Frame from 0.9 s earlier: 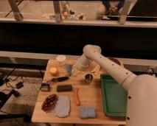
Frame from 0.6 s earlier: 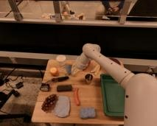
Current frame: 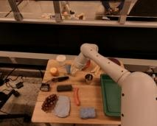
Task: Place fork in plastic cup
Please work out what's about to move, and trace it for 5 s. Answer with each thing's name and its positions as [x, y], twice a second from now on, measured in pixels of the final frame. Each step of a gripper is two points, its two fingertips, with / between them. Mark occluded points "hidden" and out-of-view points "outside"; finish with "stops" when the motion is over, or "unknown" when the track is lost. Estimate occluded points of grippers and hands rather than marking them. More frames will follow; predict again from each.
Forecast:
metal fork: [69, 73] [69, 73] [69, 73] [69, 71] [67, 70] [66, 69] [65, 69] stops
robot's right gripper: [72, 74]/[70, 70] [72, 74]/[70, 70] [72, 74]/[70, 70] [71, 71]/[69, 68] [69, 70]/[68, 67] [67, 70]/[65, 66] [66, 70]/[64, 66] [67, 69]/[65, 66] stops

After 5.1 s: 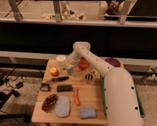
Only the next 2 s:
robot's right gripper: [67, 69]/[66, 66] [67, 69]/[66, 66] [67, 69]/[66, 66] [69, 70]/[66, 65] [70, 72]/[66, 63]

